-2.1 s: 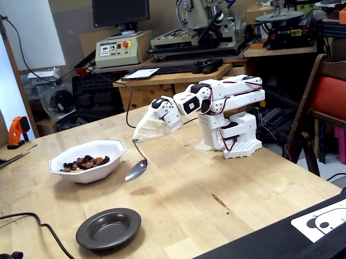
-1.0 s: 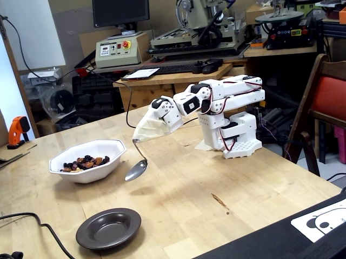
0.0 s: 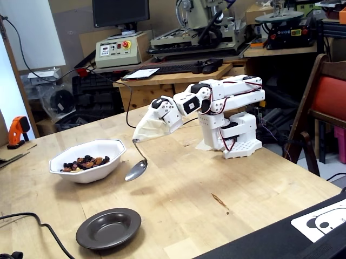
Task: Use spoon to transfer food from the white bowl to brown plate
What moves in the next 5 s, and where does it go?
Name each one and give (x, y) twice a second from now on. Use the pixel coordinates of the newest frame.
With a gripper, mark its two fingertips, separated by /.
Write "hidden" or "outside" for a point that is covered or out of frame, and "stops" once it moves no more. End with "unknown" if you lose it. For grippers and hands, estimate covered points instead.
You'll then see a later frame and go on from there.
bent metal spoon: (139, 163) (139, 163) (139, 163) (139, 163) (139, 163) (136, 157) (124, 138) (111, 115) (98, 111) (90, 112) (92, 119)
white taped gripper: (134, 138)/(136, 141) (134, 138)/(136, 141) (134, 138)/(136, 141) (134, 138)/(136, 141) (134, 138)/(136, 141) (131, 131)/(133, 134) (123, 110)/(125, 114) (110, 85)/(112, 90) (95, 80)/(98, 85) (92, 81)/(94, 86) (98, 90)/(100, 94)

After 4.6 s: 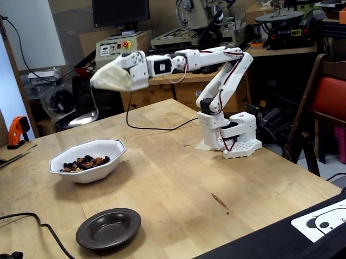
bent metal spoon: (88, 112) (93, 120) (97, 125) (96, 124) (100, 149) (87, 139) (84, 131) (84, 128) (87, 124) (91, 123) (102, 132)
white taped gripper: (91, 81)/(93, 86) (100, 92)/(102, 96) (107, 98)/(109, 103) (108, 98)/(110, 102) (106, 124)/(109, 128) (92, 116)/(93, 120) (89, 108)/(90, 113) (89, 107)/(90, 111) (90, 104)/(91, 108) (93, 104)/(94, 108) (101, 115)/(103, 119)

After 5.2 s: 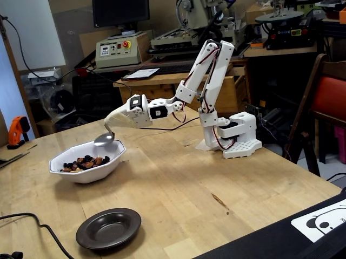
bent metal spoon: (106, 135) (101, 142) (99, 140) (106, 153) (96, 153) (90, 143) (90, 141) (93, 147) (95, 144) (96, 146) (99, 154)
white taped gripper: (104, 120)/(106, 124) (102, 127)/(104, 131) (102, 127)/(104, 130) (106, 136)/(108, 139) (98, 136)/(100, 140) (95, 131)/(97, 134) (94, 130)/(96, 133) (97, 137)/(99, 141) (98, 137)/(100, 140) (99, 138)/(101, 141) (101, 146)/(103, 148)

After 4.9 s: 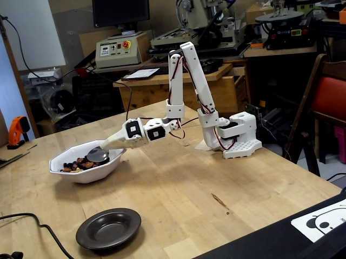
bent metal spoon: (99, 153) (99, 156) (98, 161) (97, 163) (96, 165) (93, 162) (85, 151) (84, 148) (83, 145) (83, 142) (90, 139)
portion of nuts and dried fruit: (88, 165) (88, 165) (88, 166) (87, 168) (87, 169) (84, 166) (78, 156) (77, 154) (76, 151) (76, 148) (83, 146)
white taped gripper: (101, 145)/(103, 148) (101, 148)/(103, 151) (98, 148)/(100, 152) (98, 148)/(100, 151) (97, 147)/(99, 151) (96, 141)/(98, 145) (94, 125)/(95, 129) (91, 122)/(93, 126) (89, 119)/(91, 123) (88, 116)/(90, 120) (94, 112)/(97, 116)

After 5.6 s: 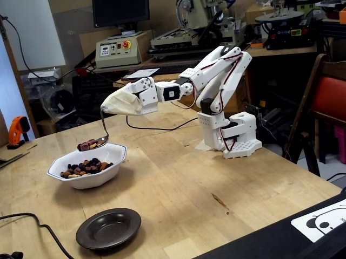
bent metal spoon: (98, 137) (111, 144) (127, 149) (136, 150) (133, 151) (130, 160) (131, 175) (127, 180) (116, 184) (108, 186) (105, 185)
portion of nuts and dried fruit: (91, 145) (104, 153) (121, 159) (129, 160) (127, 160) (124, 170) (126, 185) (121, 190) (110, 194) (102, 196) (98, 194)
white taped gripper: (102, 107)/(104, 111) (114, 111)/(117, 115) (129, 114)/(132, 118) (137, 114)/(141, 119) (136, 114)/(139, 119) (132, 124)/(136, 128) (131, 140)/(135, 145) (128, 147)/(132, 151) (118, 151)/(122, 154) (111, 153)/(116, 157) (111, 153)/(115, 157)

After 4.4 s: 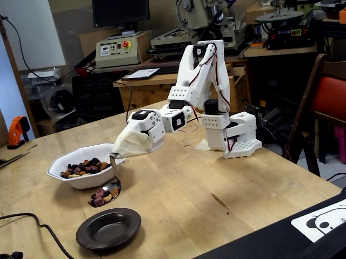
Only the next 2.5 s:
bent metal spoon: (109, 187) (105, 185) (103, 184) (106, 188) (110, 192) (112, 195)
portion of nuts and dried fruit: (103, 197) (99, 195) (97, 195) (102, 204) (108, 214) (111, 220)
white taped gripper: (111, 153)/(116, 157) (111, 153)/(115, 157) (111, 154)/(115, 158) (114, 159)/(119, 163) (118, 165)/(122, 168) (120, 168)/(124, 172)

